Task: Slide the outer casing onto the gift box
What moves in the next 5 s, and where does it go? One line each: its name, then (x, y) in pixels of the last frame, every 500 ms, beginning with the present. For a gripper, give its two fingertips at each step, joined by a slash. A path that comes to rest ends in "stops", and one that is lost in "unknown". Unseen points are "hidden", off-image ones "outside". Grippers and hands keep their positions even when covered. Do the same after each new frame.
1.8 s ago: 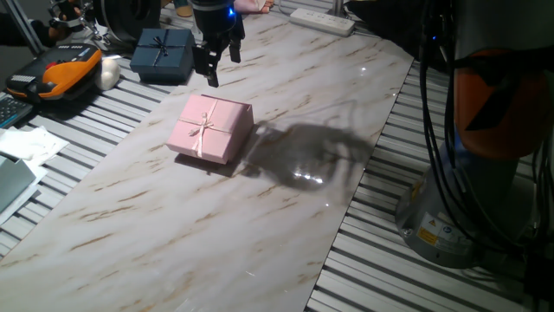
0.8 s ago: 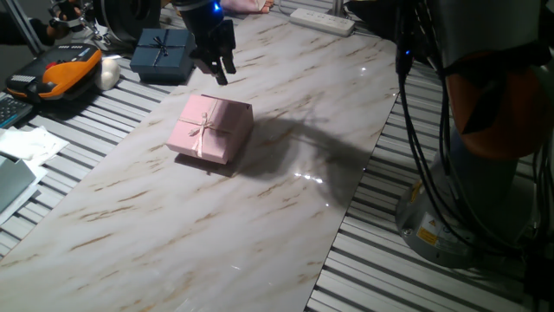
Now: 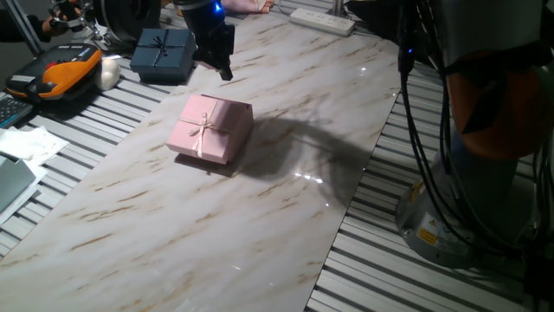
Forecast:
gripper: (227, 78)/(227, 78) (227, 78)/(227, 78) (227, 78)/(227, 78) (227, 79)/(227, 79) (227, 79)/(227, 79) (226, 79)/(226, 79) (226, 79)/(226, 79) (221, 94)/(221, 94) (210, 120)/(210, 120) (207, 128)/(207, 128) (207, 128)/(207, 128)

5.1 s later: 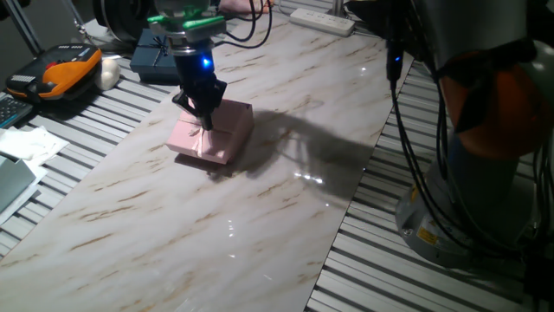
gripper: (207, 128)/(207, 128) (207, 128)/(207, 128) (199, 149)/(199, 149) (198, 154)/(198, 154) (197, 163)/(197, 163) (196, 160)/(196, 160) (196, 151)/(196, 151) (196, 144)/(196, 144) (194, 145)/(194, 145) (195, 150)/(195, 150) (196, 144)/(196, 144)

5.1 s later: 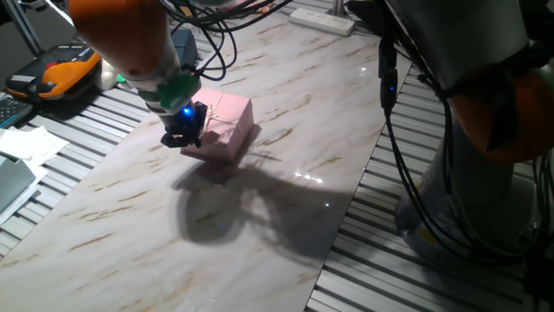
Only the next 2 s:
gripper: (196, 144)/(196, 144) (197, 139)/(197, 139) (197, 135)/(197, 135) (196, 135)/(196, 135) (200, 127)/(200, 127)

